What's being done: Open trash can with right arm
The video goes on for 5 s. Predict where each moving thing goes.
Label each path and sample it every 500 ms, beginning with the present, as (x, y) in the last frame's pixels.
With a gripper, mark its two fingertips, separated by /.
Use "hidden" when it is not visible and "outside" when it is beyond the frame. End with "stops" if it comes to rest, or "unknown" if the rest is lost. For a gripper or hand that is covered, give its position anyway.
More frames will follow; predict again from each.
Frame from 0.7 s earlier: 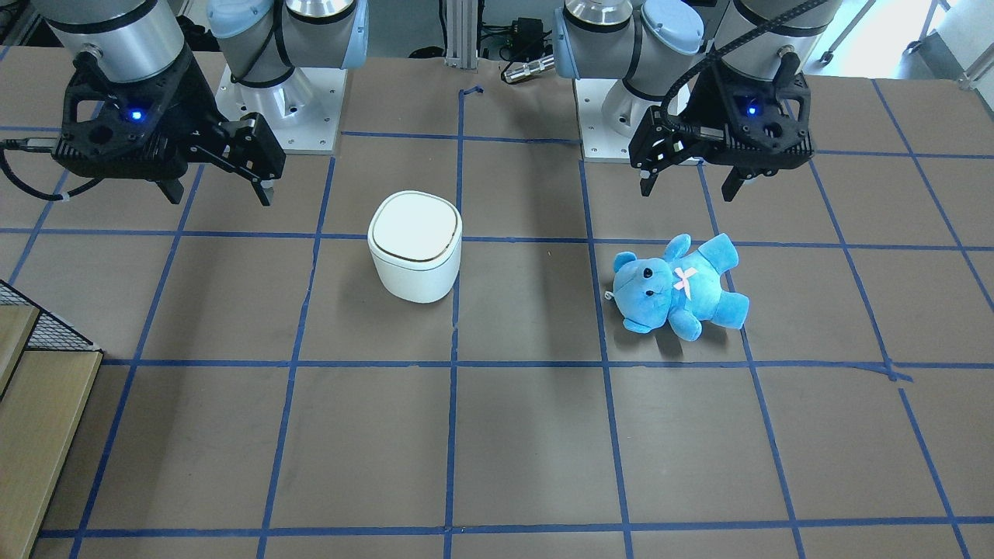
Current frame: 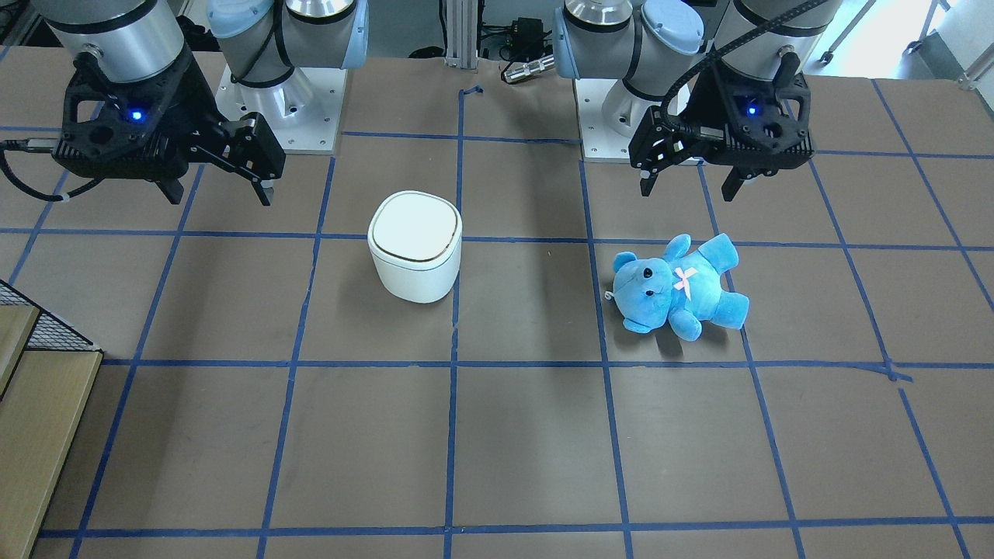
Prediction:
robot's right gripper: (265, 199)/(182, 196) (265, 199)/(182, 197) (265, 199)/(182, 196) (285, 200)/(213, 194) (341, 194)/(332, 192) (395, 192)/(394, 192) (406, 202)/(406, 202) (405, 208)/(405, 208) stops

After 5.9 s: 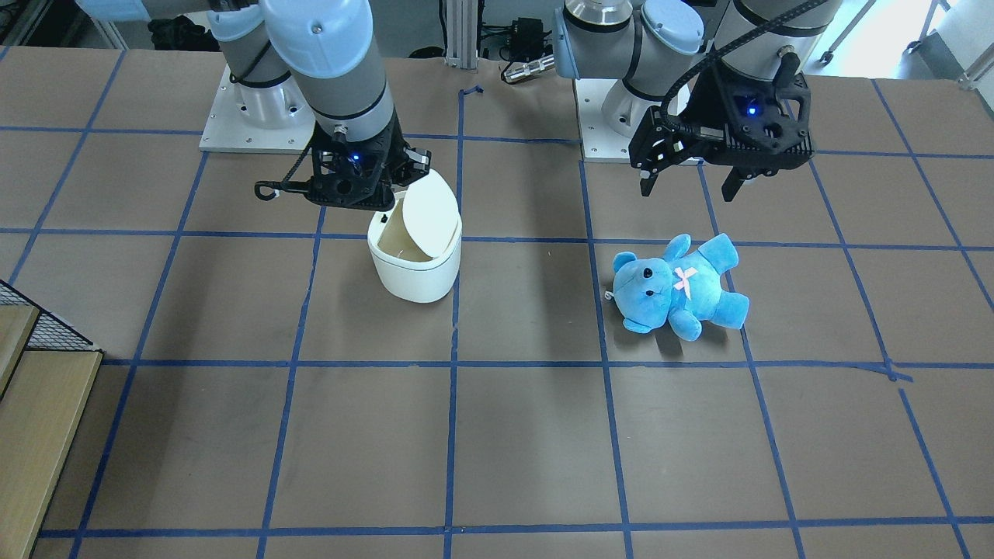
robot's right gripper: (360, 187)/(360, 187) (283, 193)/(283, 193) (257, 199)/(231, 202) (257, 196)/(181, 203) (248, 221)/(159, 226) (247, 235)/(158, 238) (264, 219)/(180, 222) (268, 210)/(187, 213) (257, 211)/(175, 213) (264, 200)/(184, 202) (261, 207)/(180, 209)

